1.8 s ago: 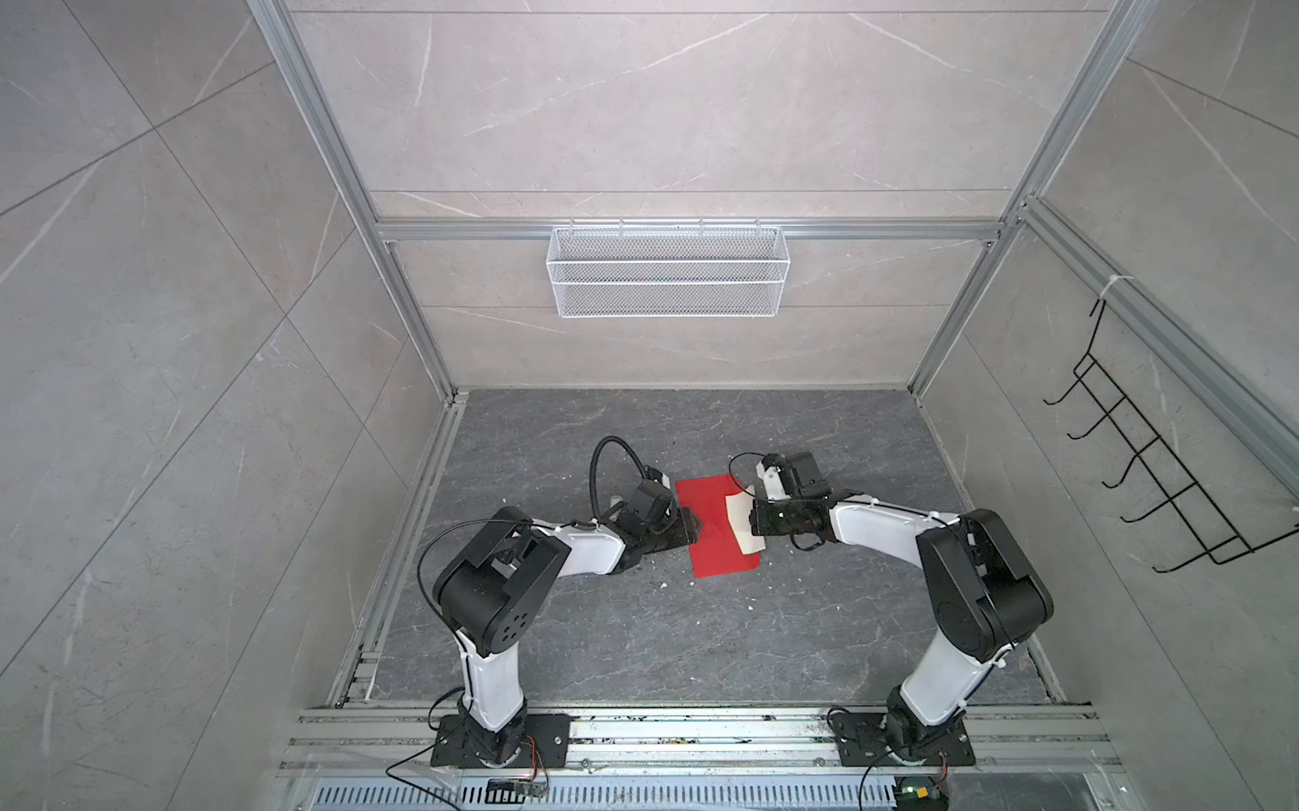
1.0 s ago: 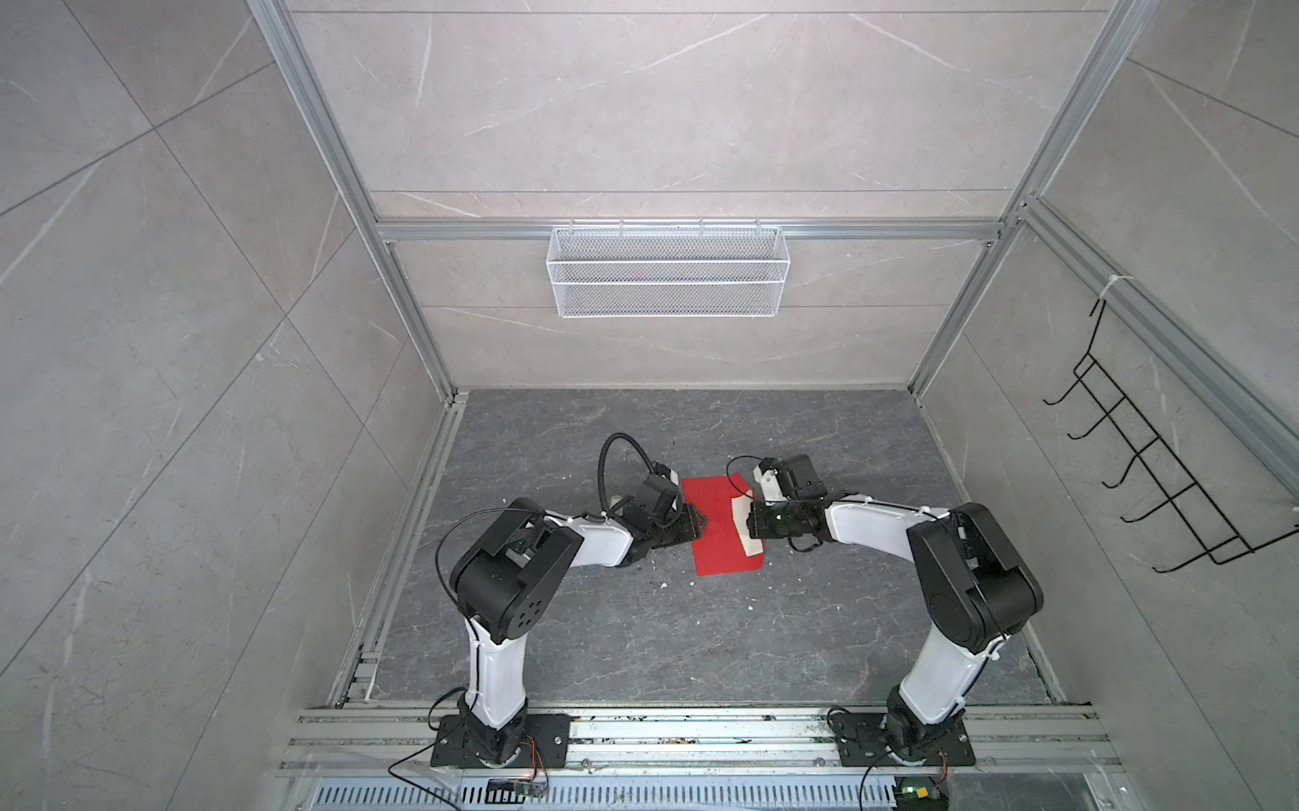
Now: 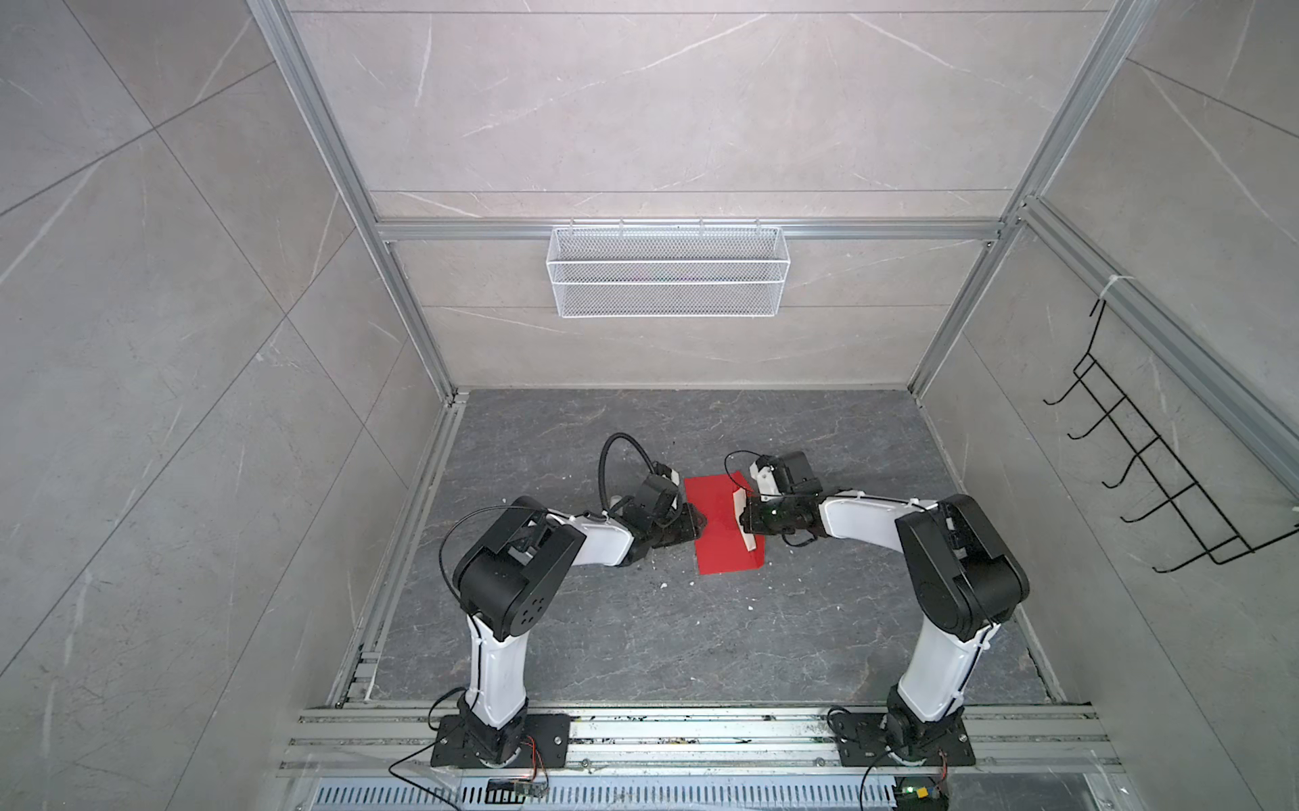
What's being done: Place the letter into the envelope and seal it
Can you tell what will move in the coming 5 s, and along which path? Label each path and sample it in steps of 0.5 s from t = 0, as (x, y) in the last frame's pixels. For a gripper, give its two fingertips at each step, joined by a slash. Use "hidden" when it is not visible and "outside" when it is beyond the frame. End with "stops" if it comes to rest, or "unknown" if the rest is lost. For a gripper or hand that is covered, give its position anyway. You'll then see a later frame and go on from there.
robot's left gripper: (693, 526)/(706, 522) (702, 513)/(707, 512) (704, 525)/(705, 525) (704, 527)/(705, 527) (704, 527)/(705, 527) (697, 499)/(716, 498) (691, 505)/(713, 504) (692, 521)/(713, 518) stops
robot's right gripper: (741, 520)/(741, 520) (740, 519)/(741, 519) (739, 518)/(741, 519) (733, 517)/(745, 518) (732, 506)/(762, 507) (734, 499)/(769, 500) (735, 503)/(772, 505) (734, 503)/(771, 506) (729, 498)/(765, 503) (725, 501)/(759, 507) (724, 507)/(758, 514)

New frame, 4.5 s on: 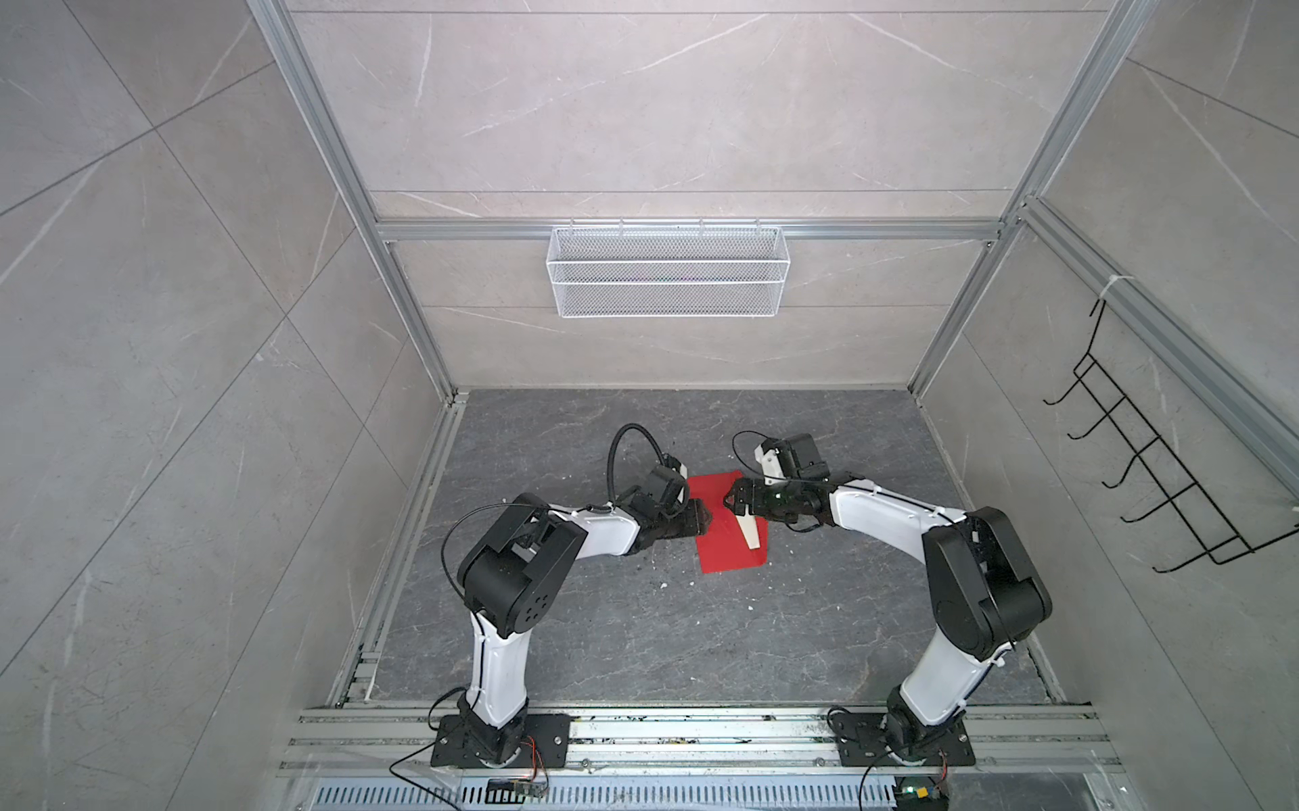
robot's right gripper: (725, 501)/(759, 507) (724, 507)/(758, 514) (721, 508)/(755, 515) (718, 506)/(750, 515) (716, 506)/(746, 517) (713, 504)/(743, 517) (724, 498)/(759, 508) (723, 513)/(759, 522) (720, 520)/(755, 529) (716, 525)/(749, 535) (710, 522)/(741, 534)

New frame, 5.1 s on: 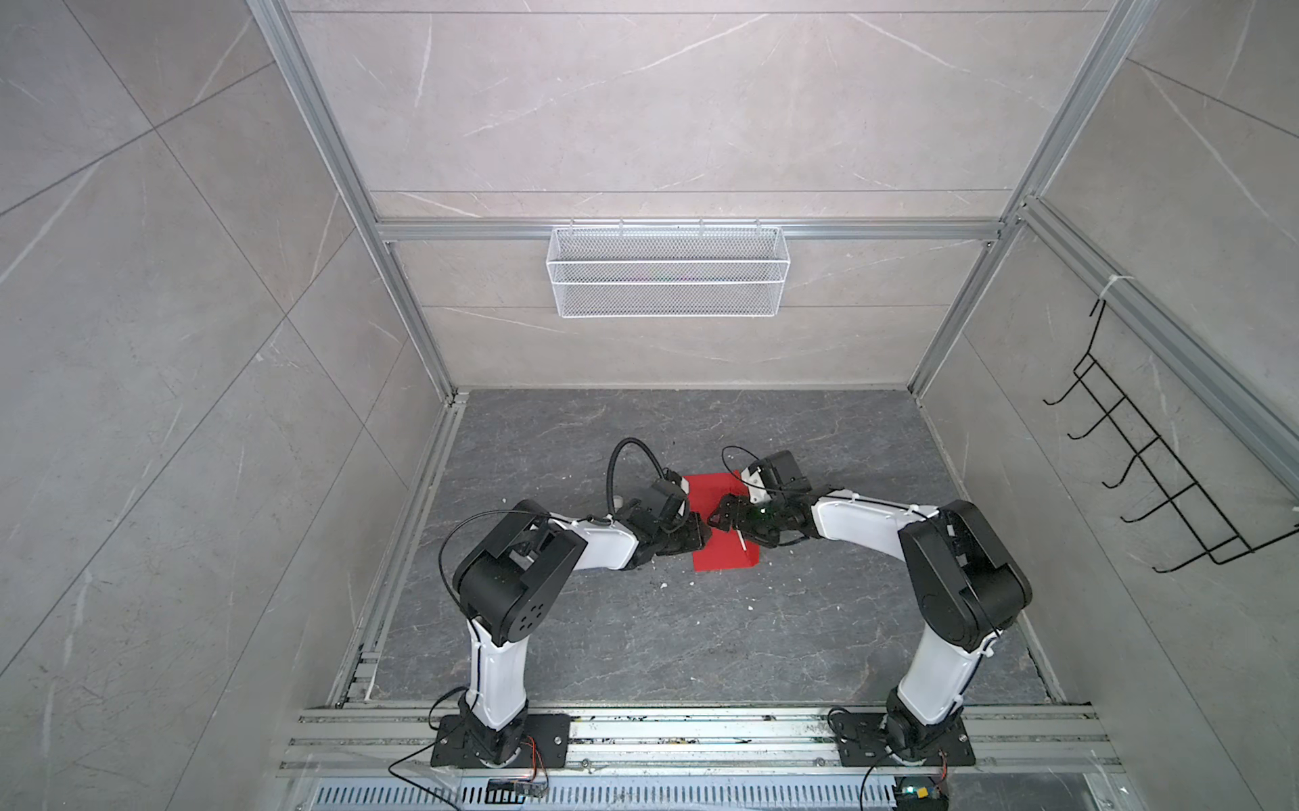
red envelope: (721, 521) (721, 521) (721, 521) (720, 521) (719, 519) (728, 491) (744, 459) (743, 481) (739, 494) stops
cream folded letter: (725, 521) (725, 521) (725, 521) (724, 521) (723, 519) (730, 493) (744, 462) (741, 483) (739, 498) stops
robot's left gripper: (702, 536)/(712, 534) (698, 534)/(711, 532) (662, 478)/(688, 480) (605, 492)/(656, 500) (591, 497)/(642, 501) (585, 497)/(634, 499) (579, 509)/(628, 511) (584, 511)/(631, 513) (593, 506)/(639, 511) (630, 476)/(670, 492) (701, 470)/(728, 498)
robot's right gripper: (709, 522)/(739, 534) (709, 522)/(740, 533) (735, 466)/(776, 472) (737, 506)/(767, 510) (744, 517)/(747, 517) (752, 485)/(752, 485) (770, 459)/(770, 460) (752, 491)/(752, 492) (745, 489)/(750, 533) (764, 470)/(802, 499) (796, 455)/(842, 470)

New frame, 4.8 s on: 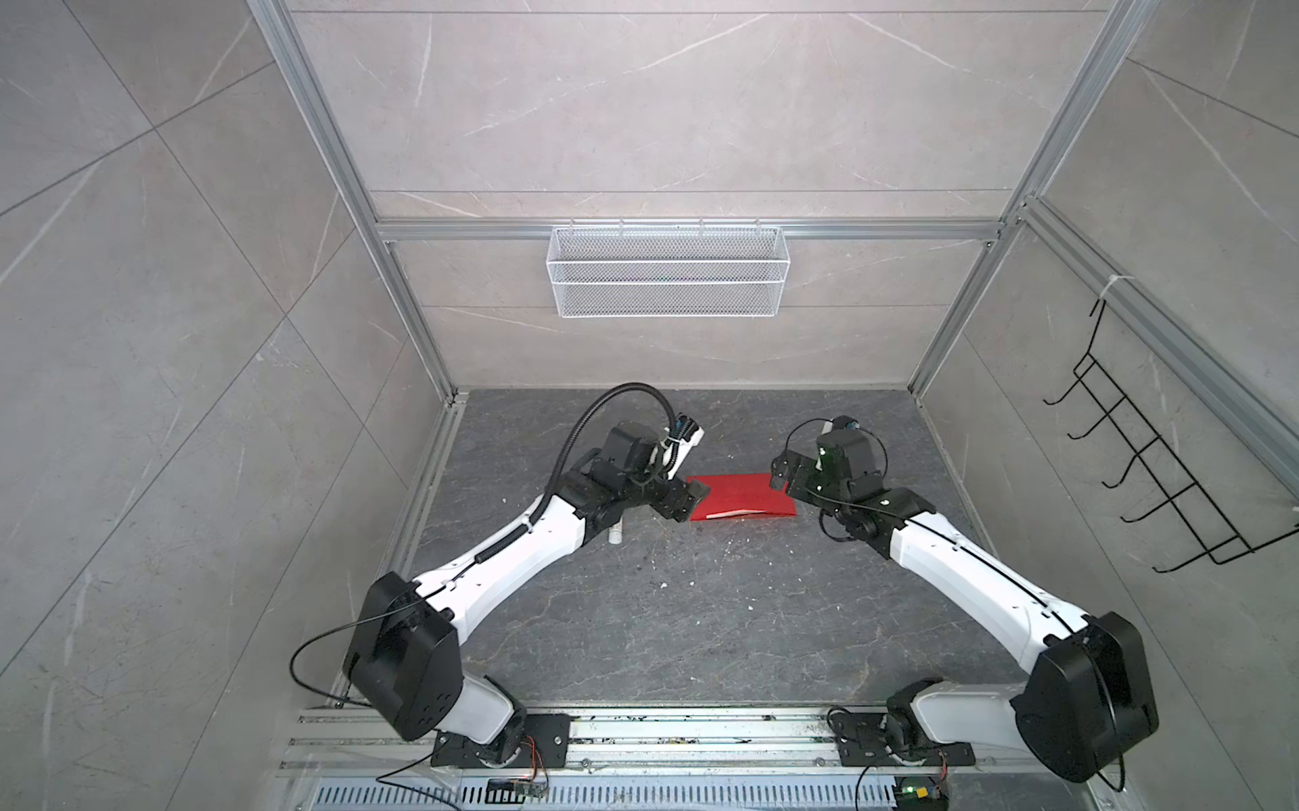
red envelope: (741, 497) (741, 497) (742, 498) (732, 505) (717, 513) stops
cream folded letter: (741, 501) (741, 501) (741, 501) hidden hidden (708, 521) stops
robot's left gripper: (676, 466)/(709, 492) (733, 490)/(752, 520) (752, 513)/(762, 534) (747, 525)/(747, 526) (723, 540)/(724, 542) (689, 485)/(713, 515) (617, 485)/(655, 494) (607, 512)/(639, 516) (605, 520)/(629, 522) (609, 524)/(620, 525) (619, 496)/(630, 498)
robot's right gripper: (775, 463)/(820, 480) (815, 452)/(856, 472) (807, 448)/(843, 468) (806, 448)/(842, 468) (802, 449)/(837, 468) (797, 446)/(830, 462) (780, 437)/(812, 448) (770, 437)/(802, 447) (765, 439)/(798, 449) (765, 440)/(797, 449) (758, 436)/(790, 442)

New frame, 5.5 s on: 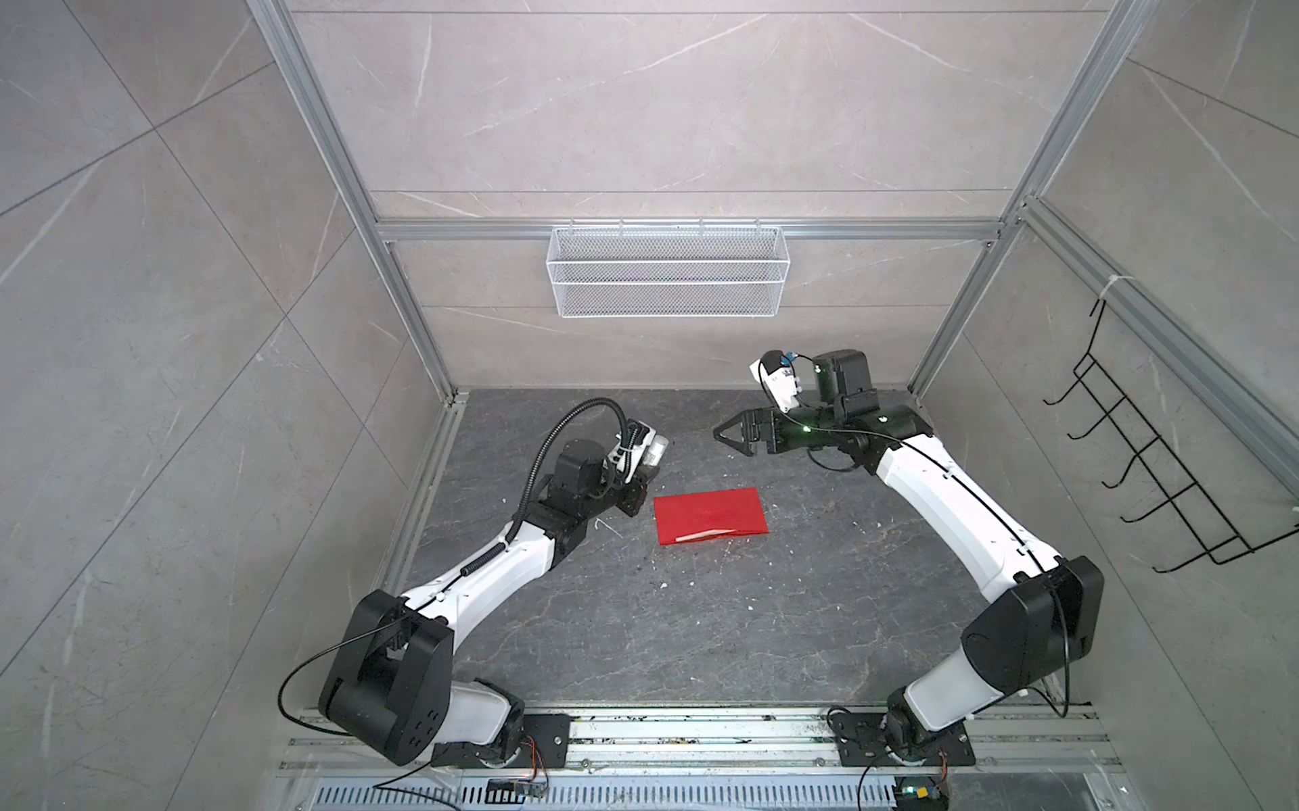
white glue stick: (652, 458) (666, 472) stops
robot's left gripper: (647, 463)/(656, 469) (663, 472)/(671, 481) (667, 472)/(674, 481) (668, 473)/(675, 483) (669, 475)/(676, 485) stops
robot's right gripper: (715, 434)/(745, 429) (679, 458)/(703, 450) (676, 465)/(690, 459) (677, 461)/(684, 458) (681, 460)/(687, 457) (724, 427)/(732, 424) (785, 438)/(795, 437) (787, 452)/(796, 451) (786, 467)/(795, 466) stops

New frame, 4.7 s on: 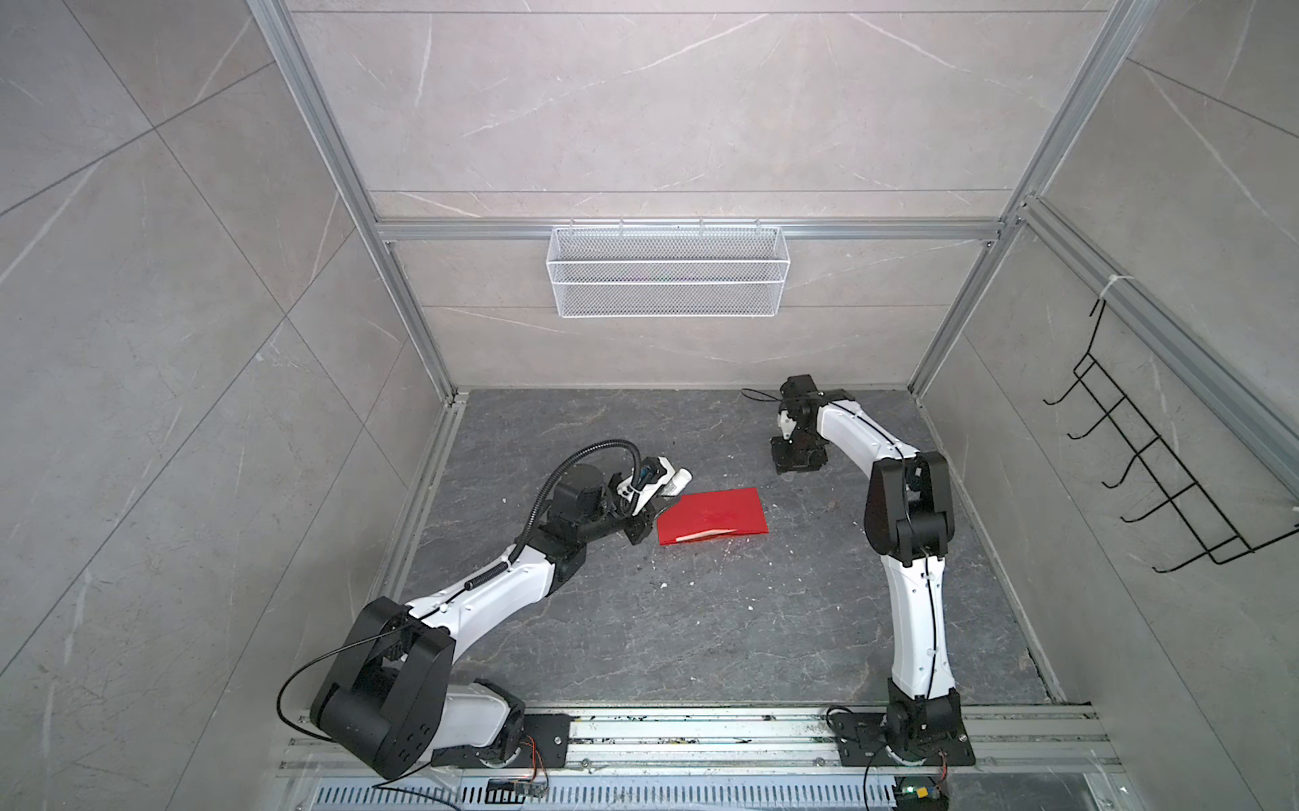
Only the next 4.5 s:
white glue stick: (672, 487) (675, 470) (677, 457) (678, 453) (680, 449) (688, 443) (689, 461) (684, 470) stops
robot's left gripper: (671, 488)/(677, 498) (673, 472)/(680, 481) (678, 457)/(687, 465) (680, 454)/(688, 460) (681, 449)/(689, 456) (672, 445)/(691, 465) (678, 456)/(685, 481) (689, 466)/(693, 485) stops
robot's right gripper: (779, 471)/(798, 470) (770, 440)/(800, 441) (698, 423)/(723, 412) (671, 437)/(692, 427) (671, 442)/(678, 438) (678, 435)/(684, 427) (682, 461)/(686, 451) (673, 466)/(676, 457) stops

